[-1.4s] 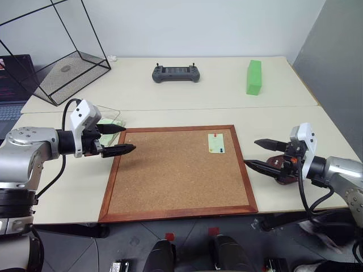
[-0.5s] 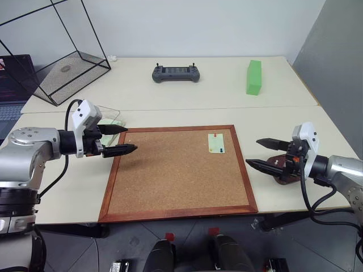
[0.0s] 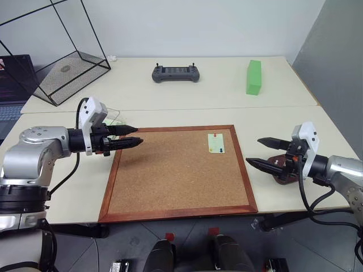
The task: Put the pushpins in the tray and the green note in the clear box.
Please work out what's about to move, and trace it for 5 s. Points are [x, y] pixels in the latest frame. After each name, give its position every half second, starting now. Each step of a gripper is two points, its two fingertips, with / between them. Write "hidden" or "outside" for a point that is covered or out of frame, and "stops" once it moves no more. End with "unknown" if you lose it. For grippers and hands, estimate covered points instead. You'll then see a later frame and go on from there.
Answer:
left gripper: [143, 140]/[138, 129] [162, 147]/[159, 140] [180, 154]/[179, 151] [189, 157]/[189, 156] [190, 157]/[189, 156] stops
right gripper: [246, 159]/[258, 140] [233, 150]/[246, 133] [220, 142]/[235, 126] [210, 138]/[226, 126] [207, 137]/[219, 128] [211, 136]/[215, 134] [211, 134]/[213, 133] [210, 135]/[211, 134] [211, 135]/[212, 134] [210, 134]/[211, 133] [212, 132]/[213, 131]

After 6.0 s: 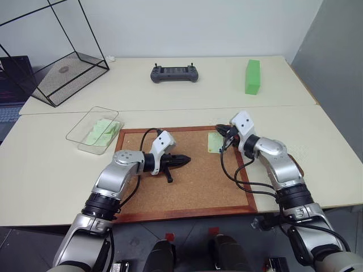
right gripper: [215, 127]/[216, 126] [259, 146]/[260, 145] [280, 161]/[281, 159] [276, 158]/[280, 156] [257, 149]/[263, 144] [224, 152]/[228, 147] [216, 150]/[220, 146] [217, 149]/[219, 147] [218, 149]/[219, 147] [219, 144]/[220, 143] [238, 141]/[239, 140]

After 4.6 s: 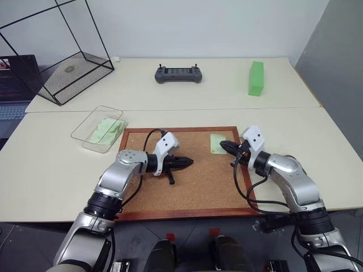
right gripper: [220, 143]/[221, 142] [242, 141]/[243, 139] [269, 154]/[270, 153] [281, 166]/[285, 163] [280, 165]/[284, 161] [224, 153]/[229, 147] [208, 152]/[214, 145] [204, 151]/[210, 144] [208, 148]/[209, 147] [206, 134]/[206, 133] [222, 135]/[223, 134]

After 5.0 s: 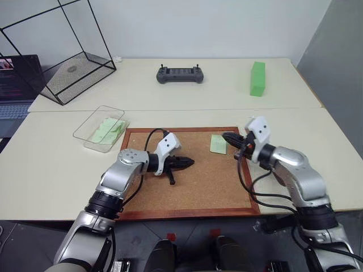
left gripper: [195, 162]/[194, 161] [195, 162]/[194, 161] [195, 162]/[195, 160] [195, 162]/[195, 160] [195, 161]/[194, 160] [200, 154]/[198, 150] [213, 139]/[207, 126] [218, 143]/[211, 130] [221, 142]/[215, 133] [220, 141]/[217, 136] [216, 137]/[215, 135]
right gripper: [222, 135]/[223, 134] [270, 156]/[271, 155] [285, 162]/[288, 160] [286, 164]/[293, 160] [280, 159]/[289, 154] [262, 152]/[273, 145] [242, 151]/[251, 142] [237, 150]/[247, 142] stops

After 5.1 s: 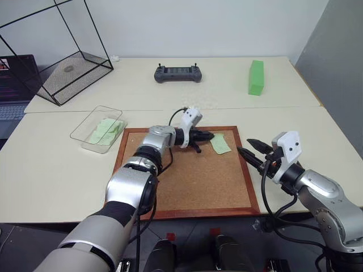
green paper note: [220, 143] [195, 124] [154, 112] [100, 100] [83, 113] [92, 124] [87, 123] [86, 123] [86, 123] [90, 126] [97, 130]
left gripper: [214, 136]/[214, 135] [188, 118]/[187, 117] [143, 108]/[142, 106] [87, 99]/[85, 97] [73, 113]/[70, 112] [87, 124]/[81, 123] [96, 121]/[74, 122] [100, 120]/[72, 121] [100, 120]/[72, 120] [103, 119]/[76, 118] [107, 114]/[82, 109]
right gripper: [237, 148]/[247, 139] [230, 141]/[239, 132] [203, 139]/[214, 126] [195, 142]/[205, 127] [192, 141]/[202, 125] [192, 140]/[202, 124] [193, 140]/[202, 125] [193, 140]/[203, 125] stops

